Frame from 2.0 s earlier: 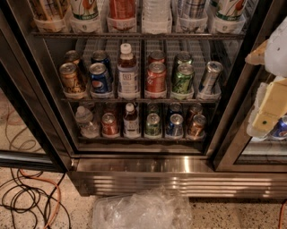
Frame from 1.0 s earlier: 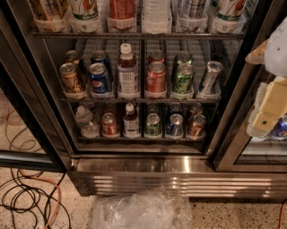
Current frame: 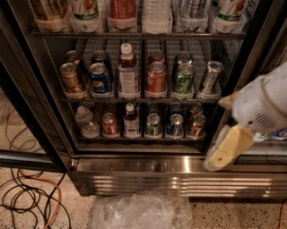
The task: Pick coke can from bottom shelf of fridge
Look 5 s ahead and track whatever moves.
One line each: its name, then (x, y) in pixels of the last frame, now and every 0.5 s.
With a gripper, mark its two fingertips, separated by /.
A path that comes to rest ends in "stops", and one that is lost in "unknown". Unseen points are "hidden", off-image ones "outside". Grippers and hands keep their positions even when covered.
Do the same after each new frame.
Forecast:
robot gripper: (219, 102)/(207, 167) (205, 114)/(190, 174) (192, 125)/(173, 181) (180, 134)/(158, 188) (172, 140)/(148, 192) (164, 146)/(137, 196) (156, 138)/(126, 186) (153, 139)/(122, 187) (146, 136)/(116, 182) (143, 136)/(113, 181) (134, 137)/(103, 180)

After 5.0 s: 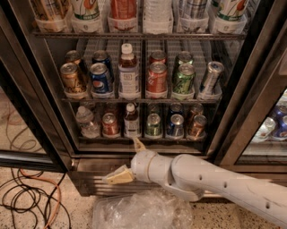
robot gripper: (134, 137)/(103, 180) (127, 142)/(104, 174) (125, 143)/(100, 176) (121, 138)/(93, 171) (115, 140)/(94, 164) (116, 136)/(93, 159) (118, 123)/(92, 146) (118, 123)/(93, 143) (117, 122)/(95, 140) (116, 120)/(96, 137) (114, 118)/(96, 133)

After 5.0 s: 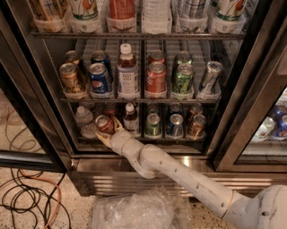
red coke can: (106, 126) (106, 125) (107, 125) (102, 121) (99, 116) (101, 116) (109, 118) (117, 118) (125, 117) (128, 120) (132, 124)
tea bottle with white cap: (131, 121) (131, 121) (131, 121) (132, 120) (133, 119) (135, 120) (139, 120) stops
robot gripper: (114, 118)/(96, 133) (114, 118)/(98, 131) (116, 118)/(99, 130) (109, 112)/(93, 127) (103, 106)/(90, 123) (106, 106)/(92, 124) (115, 108)/(100, 126) (123, 107)/(108, 125) (130, 106)/(116, 123) (136, 110)/(119, 125) (141, 113)/(122, 127)

